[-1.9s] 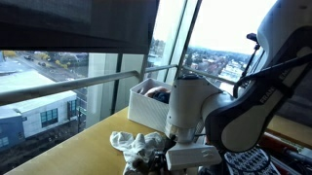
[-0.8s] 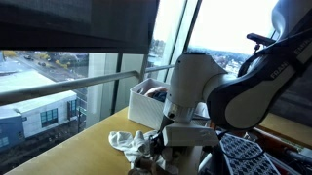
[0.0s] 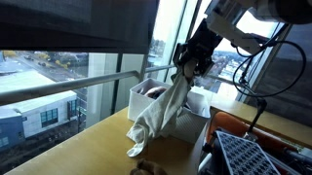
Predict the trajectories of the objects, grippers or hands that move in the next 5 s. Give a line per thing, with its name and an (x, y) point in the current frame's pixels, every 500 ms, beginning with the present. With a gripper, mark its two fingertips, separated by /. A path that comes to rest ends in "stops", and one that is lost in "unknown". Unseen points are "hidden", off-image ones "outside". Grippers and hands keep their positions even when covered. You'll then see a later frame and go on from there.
white cloth: (161, 113) (184, 82) (195, 64) (189, 67) (184, 77) (181, 88) (178, 94) (176, 97) hidden hidden hidden
red apple-like ball: (190, 67) hidden hidden (209, 10) (201, 30) (190, 57) (183, 74) (181, 87) hidden hidden hidden
gripper: (181, 75)/(181, 75) (208, 17)/(208, 17) outside (212, 1)/(212, 1) (196, 42)/(196, 42) (189, 65)/(184, 64) (199, 57)/(185, 52) (203, 53)/(184, 46) (185, 105)/(159, 99) (170, 171)/(140, 173) outside

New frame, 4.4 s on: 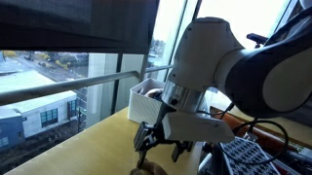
brown plush animal: (148, 171) hidden hidden (156, 131) (176, 84) (197, 63) (194, 71) (182, 96) (178, 99) stops
gripper: (172, 158)/(143, 159) outside outside (146, 137)/(146, 137) (169, 86)/(169, 86) (190, 66)/(190, 66) (187, 75)/(187, 75) (177, 99)/(177, 99) (172, 106)/(172, 106) (175, 107)/(167, 104) (185, 94)/(169, 88)

